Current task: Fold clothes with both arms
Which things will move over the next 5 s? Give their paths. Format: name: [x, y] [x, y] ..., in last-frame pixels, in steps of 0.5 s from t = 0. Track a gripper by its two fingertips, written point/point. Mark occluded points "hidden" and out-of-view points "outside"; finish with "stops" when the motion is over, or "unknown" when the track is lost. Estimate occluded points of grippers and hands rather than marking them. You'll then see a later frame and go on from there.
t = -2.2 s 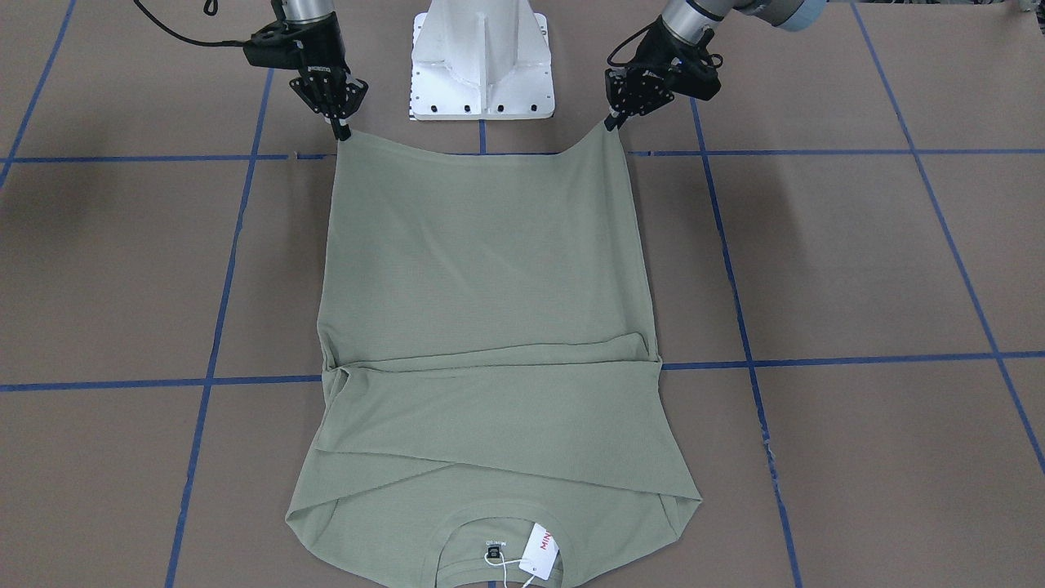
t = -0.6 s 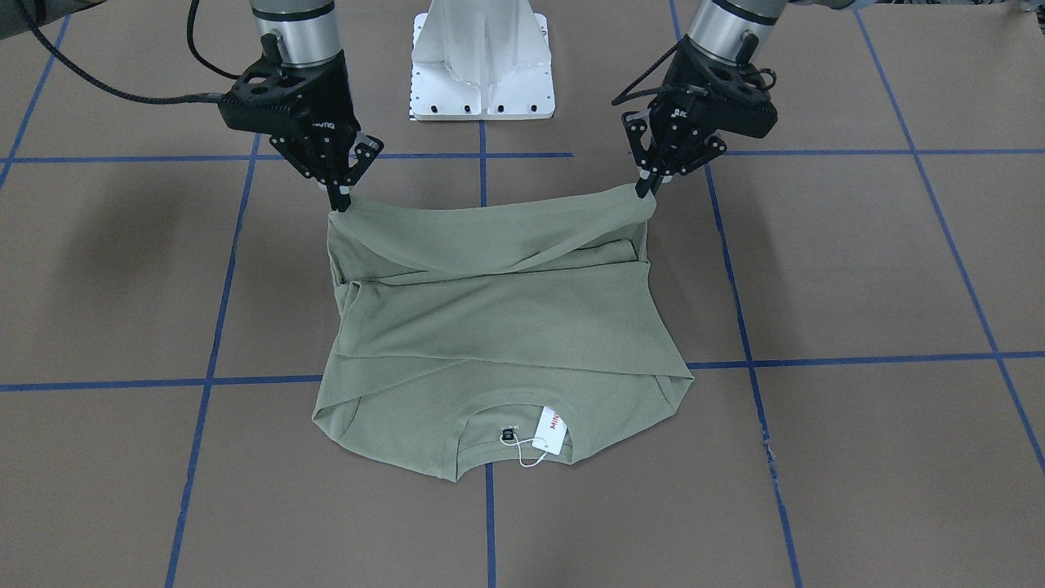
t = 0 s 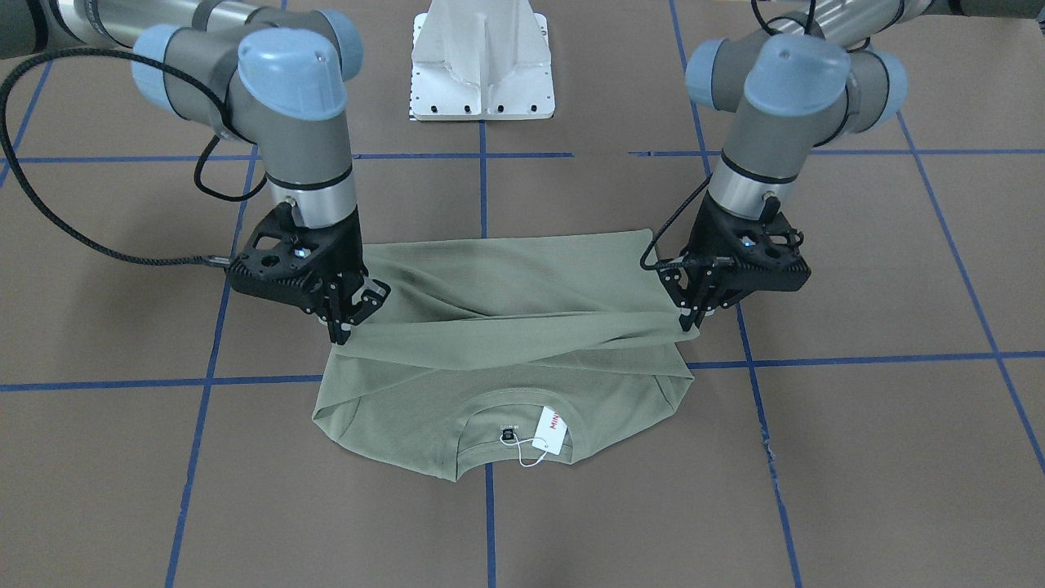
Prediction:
green shirt: [503, 346] [503, 347] [503, 349] [503, 350] [503, 350] [503, 350] [503, 350] [503, 350] [503, 350] [518, 348] [573, 360]
robot's left gripper: [689, 321]/[686, 321] [704, 391]/[701, 391] [706, 395]/[696, 394] [719, 357]/[665, 348] [699, 283]/[644, 271] [664, 258]/[621, 253] [650, 250]/[613, 246] [651, 243]/[617, 240] [641, 243]/[626, 242] [655, 241]/[653, 241] [751, 306]/[749, 306]
robot's right gripper: [341, 335]/[340, 335] [327, 417]/[326, 417] [321, 424]/[313, 422] [345, 404]/[294, 399] [347, 381]/[279, 377] [348, 380]/[280, 376] stops

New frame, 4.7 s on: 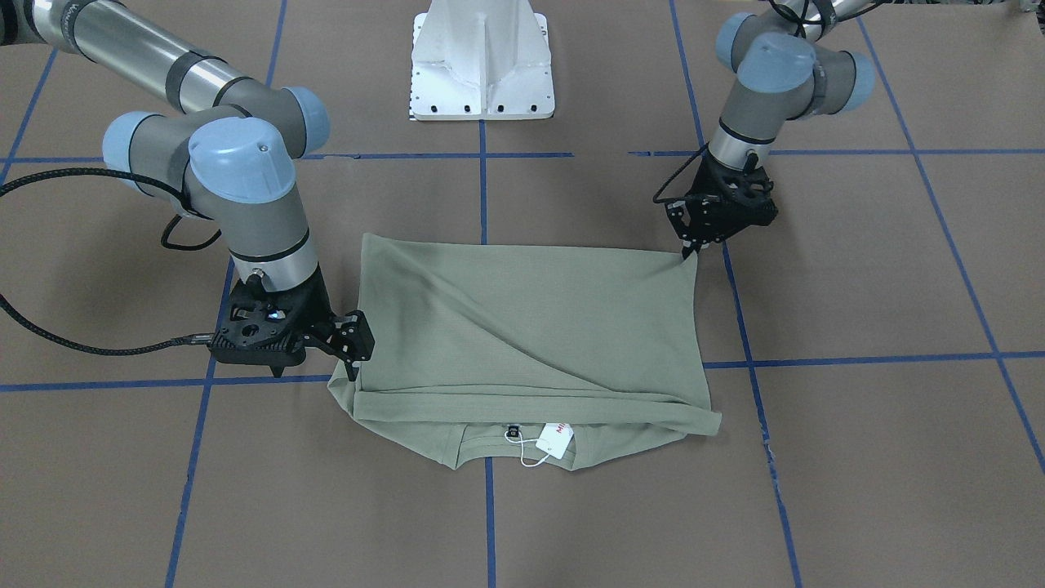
green shirt: [527, 346] [599, 371] [630, 401] [645, 416] [645, 416] [645, 416] [645, 416] [645, 416] [645, 416] [622, 401] [563, 363]
robot's left gripper: [686, 258]/[685, 258] [790, 360]/[788, 360] [831, 485]/[829, 485] [831, 495]/[806, 490] [833, 448]/[766, 429] [824, 441]/[759, 422] [825, 439]/[761, 421] stops
robot's right gripper: [352, 377]/[284, 374] [356, 375]/[288, 371] [362, 370]/[294, 368] [411, 358]/[346, 353] [501, 362]/[443, 354] [516, 362]/[475, 355] [507, 361]/[475, 357] [500, 360]/[478, 357] [489, 359]/[487, 359] [489, 347]/[489, 347] [431, 265]/[431, 265]

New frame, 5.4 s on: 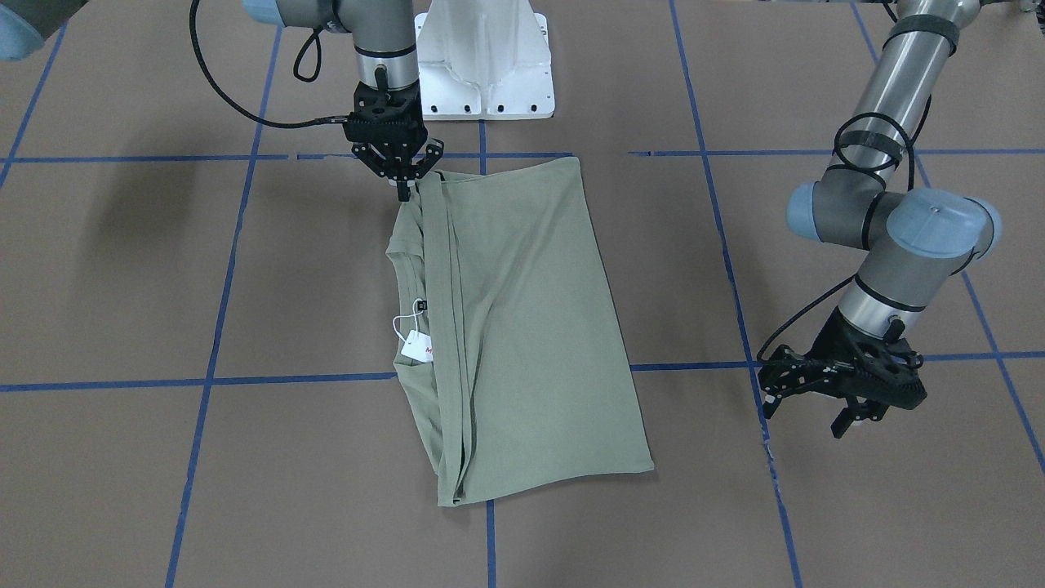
robot's right gripper: [406, 200]/[406, 200] [413, 180]/[413, 180] [437, 183]/[407, 184] [468, 197]/[413, 204] [468, 217]/[423, 221] [460, 227]/[421, 230] [453, 231]/[420, 233] [446, 232]/[415, 235] [414, 231]/[389, 232] [367, 231]/[367, 231] [409, 225]/[380, 227]

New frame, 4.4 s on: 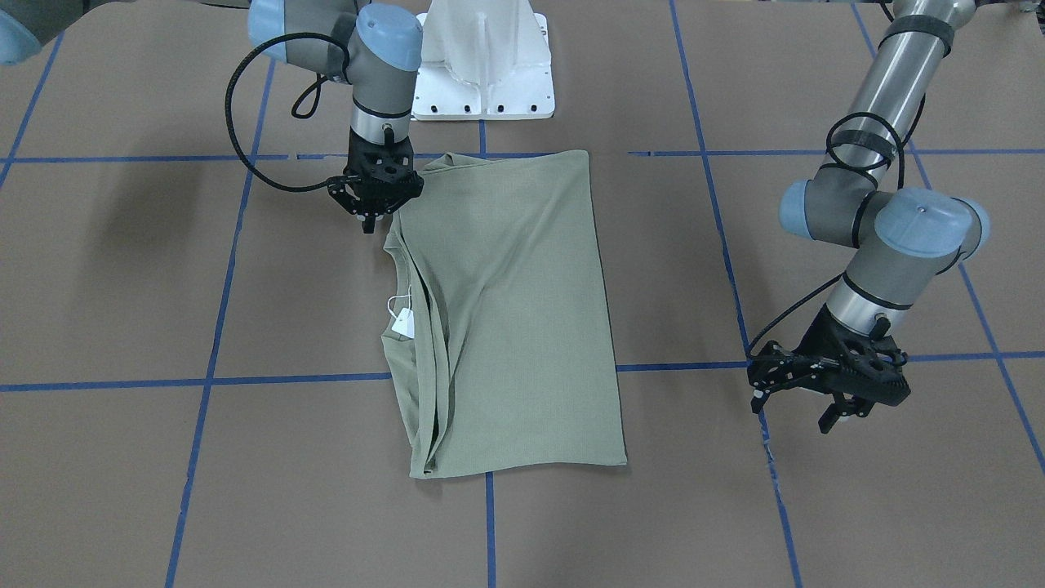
robot's left gripper: [818, 429]/[756, 410] [817, 428]/[755, 409] [814, 427]/[753, 407] [811, 425]/[750, 406] [811, 425]/[750, 406] [811, 425]/[749, 406] [776, 389]/[720, 373] [705, 258]/[656, 244] [627, 183]/[587, 179] [596, 162]/[566, 164] [593, 162]/[563, 167]
robot's right gripper: [369, 231]/[369, 231] [401, 225]/[376, 226] [448, 261]/[415, 264] [443, 284]/[410, 287] [408, 295]/[385, 295] [360, 310]/[340, 310] [404, 251]/[351, 251] [437, 190]/[383, 192] [434, 178]/[391, 175] stops

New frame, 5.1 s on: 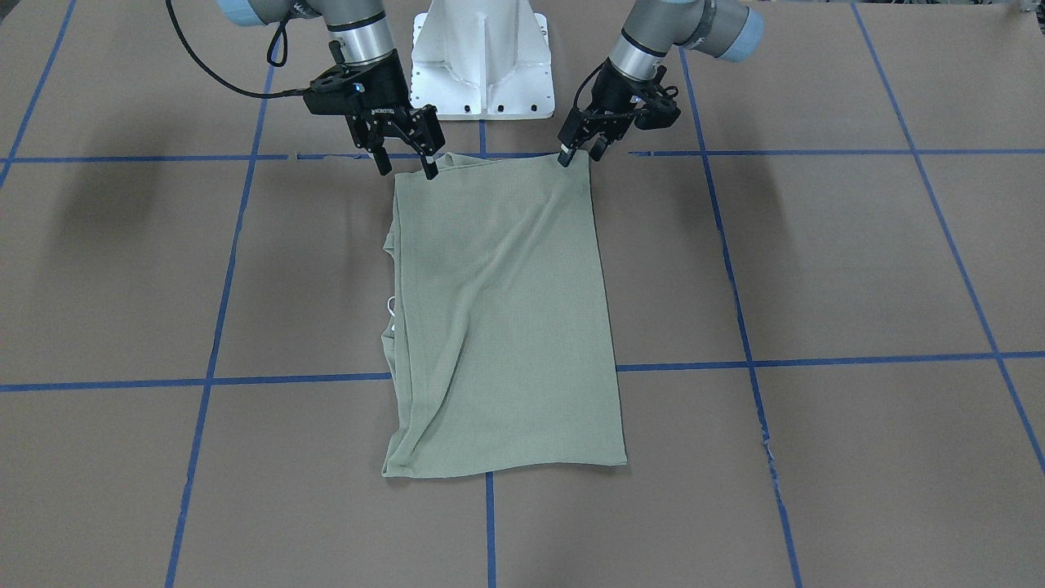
robot's left gripper: [591, 161]/[561, 166] [581, 157]/[554, 160] [568, 161]/[559, 162] [573, 161]/[560, 163] [586, 160]/[556, 162] [587, 161]/[558, 163] [588, 162]/[558, 165] [582, 166]/[561, 168] [570, 168]/[569, 169] stops
robot's right gripper: [432, 180]/[390, 176] [434, 178]/[390, 175] [436, 176]/[394, 173] [436, 176]/[394, 172] [437, 175]/[395, 171] [437, 174]/[395, 171] [437, 174]/[395, 171] [438, 173]/[396, 170] [444, 170]/[414, 164] stops

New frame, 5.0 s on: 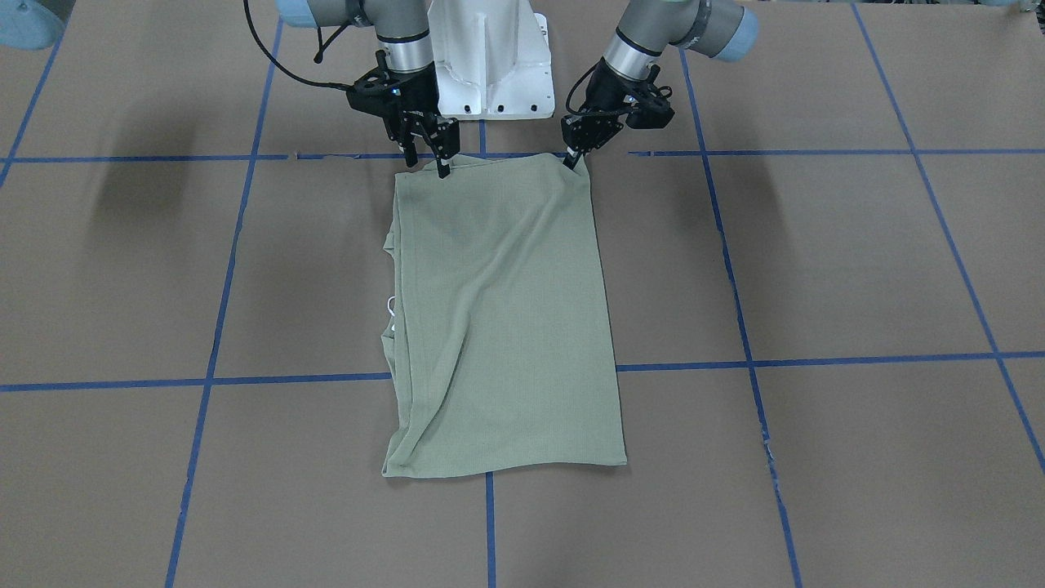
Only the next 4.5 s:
green shirt: [501, 319] [501, 319] [501, 316] [496, 279] [490, 241] [487, 212] [489, 209] [491, 231] [493, 252] [495, 271]
robot's left gripper: [569, 169]/[567, 169] [569, 169]/[568, 169] [570, 169]/[568, 170] [569, 168]/[567, 168] [560, 120]/[558, 120] [568, 40]/[566, 40] [565, 83]/[563, 82] [556, 170]/[554, 170] [574, 234]/[572, 234] [584, 277]/[582, 278]
robot's right gripper: [444, 178]/[415, 168] [444, 178]/[415, 168] [436, 178]/[424, 173] [433, 177]/[432, 176] [423, 142]/[421, 141] [397, 59]/[396, 58] [411, 112]/[409, 112] [418, 182]/[417, 181] [431, 231]/[429, 230] [435, 300]/[434, 299]

